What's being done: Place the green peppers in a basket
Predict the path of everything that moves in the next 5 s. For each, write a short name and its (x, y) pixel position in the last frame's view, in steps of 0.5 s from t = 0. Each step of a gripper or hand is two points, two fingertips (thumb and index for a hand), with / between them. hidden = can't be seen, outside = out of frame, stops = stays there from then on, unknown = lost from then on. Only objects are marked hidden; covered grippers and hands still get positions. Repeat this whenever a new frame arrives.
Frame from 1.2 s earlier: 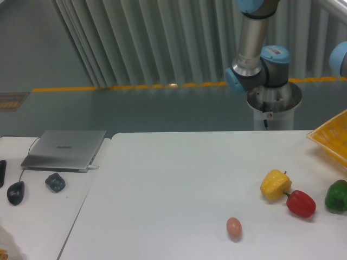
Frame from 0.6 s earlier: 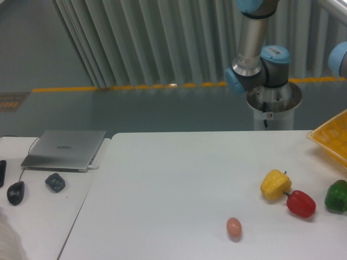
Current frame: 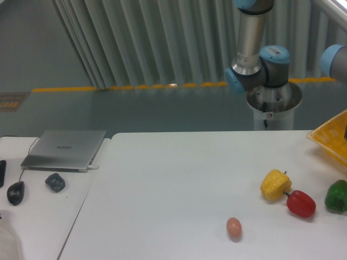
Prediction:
green bell pepper: (337, 196) (337, 196) (337, 196) (337, 196) (337, 196) (337, 196) (338, 195) (341, 184) (345, 164) hidden hidden
human hand: outside (0, 192)/(2, 182) (4, 191)/(9, 181) (6, 192)/(12, 182) (6, 192)/(12, 183) (6, 192)/(12, 183) (7, 192)/(13, 183) (7, 192)/(13, 183) (7, 192)/(13, 183) stops
gripper: outside outside/(340, 155) outside/(320, 164) outside/(334, 177) outside/(332, 182) outside/(329, 189) outside/(338, 197) outside/(340, 188) outside outside outside

